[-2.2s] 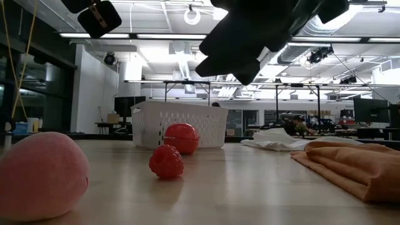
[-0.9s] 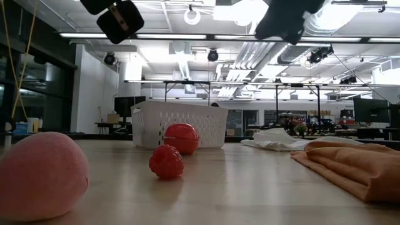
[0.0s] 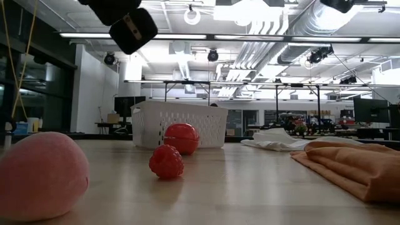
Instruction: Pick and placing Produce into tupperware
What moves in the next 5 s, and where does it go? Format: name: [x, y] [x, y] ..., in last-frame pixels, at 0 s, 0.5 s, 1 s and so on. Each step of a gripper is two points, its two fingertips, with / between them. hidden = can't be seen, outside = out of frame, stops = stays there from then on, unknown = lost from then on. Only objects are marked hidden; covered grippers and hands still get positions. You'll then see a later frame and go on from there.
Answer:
robot's left gripper: outside outside outside outside [179, 30]/[174, 3] [172, 57]/[177, 20] [158, 50]/[164, 1] [159, 54]/[176, 11] [148, 66]/[167, 30] [154, 82]/[179, 45] [155, 73]/[156, 22]

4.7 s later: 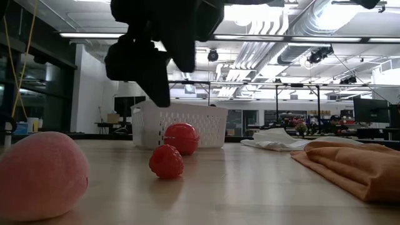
robot's left gripper: [166, 79]/[189, 40] [131, 65]/[101, 3] [115, 40]/outside [141, 41]/[45, 1] [128, 46]/[1, 2] [99, 84]/outside [100, 114]/outside [96, 133]/outside [96, 148]/outside [72, 148]/outside [61, 149]/outside

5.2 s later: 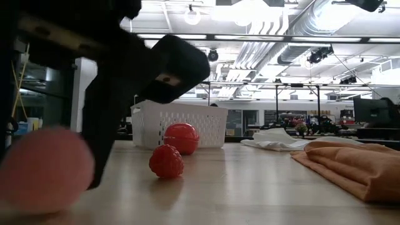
pink peach: [45, 171] [169, 79] [197, 55] [218, 38] [207, 62] [189, 82] [181, 87] [178, 89] [176, 89] hidden hidden
robot's left gripper: [79, 143]/outside [184, 66]/[146, 48] [225, 36]/[211, 16] [224, 32]/[218, 18] [204, 58]/[201, 51] [190, 77]/[189, 73] [177, 84]/[178, 81] [177, 84]/[178, 81] [174, 84]/[175, 82] stops

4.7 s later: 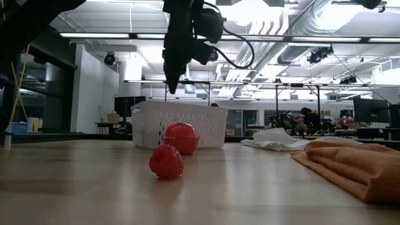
robot's left gripper: [171, 85]/[172, 80] [166, 83]/[167, 78] [164, 54]/[165, 48] [140, 54]/[141, 46] [142, 40]/[141, 23] [141, 44]/[141, 27] [166, 23]/[165, 2] [172, 35]/[167, 12] [150, 71]/[136, 52] [169, 67]/[159, 45] [173, 83]/[164, 61]

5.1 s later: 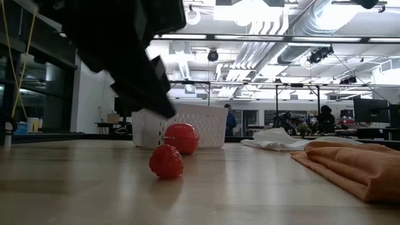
red raspberry: [166, 162] [166, 162] [166, 162] [172, 161] [195, 160] stops
robot's left gripper: [173, 86]/[164, 64] [175, 110]/[170, 91] [171, 124]/[166, 107] [167, 133]/[161, 118] [160, 144]/[157, 135] [167, 134]/[162, 122] [181, 125]/[174, 114] [184, 124]/[175, 116] [195, 123]/[184, 111] [199, 116]/[188, 106] [199, 119]/[187, 111]

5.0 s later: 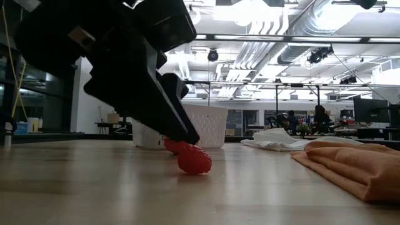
red raspberry: [194, 160] [197, 159] [196, 159] [198, 159] [198, 159] [198, 159] [193, 128] [188, 97] [198, 36] [184, 34] [173, 65]
robot's left gripper: [199, 119]/[187, 111] [198, 128]/[185, 120] [198, 127]/[182, 119] [213, 151]/[201, 150] [212, 152]/[202, 150] [211, 151]/[202, 148] [208, 148]/[202, 146] [198, 87]/[191, 80] [209, 27]/[207, 14] [192, 24]/[192, 14] [175, 60]/[177, 56]

